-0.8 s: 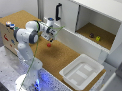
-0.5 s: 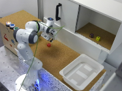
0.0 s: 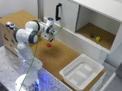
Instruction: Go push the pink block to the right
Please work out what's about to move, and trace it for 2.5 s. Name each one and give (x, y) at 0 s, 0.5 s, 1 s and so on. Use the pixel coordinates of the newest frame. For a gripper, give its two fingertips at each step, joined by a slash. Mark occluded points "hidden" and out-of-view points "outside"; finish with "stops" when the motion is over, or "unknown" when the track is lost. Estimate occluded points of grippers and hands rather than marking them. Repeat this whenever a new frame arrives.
gripper: (53, 40)/(48, 37) (52, 40)/(48, 36) (47, 37)/(42, 34) (46, 38)/(41, 35) (46, 40)/(43, 38) (48, 41)/(48, 40)

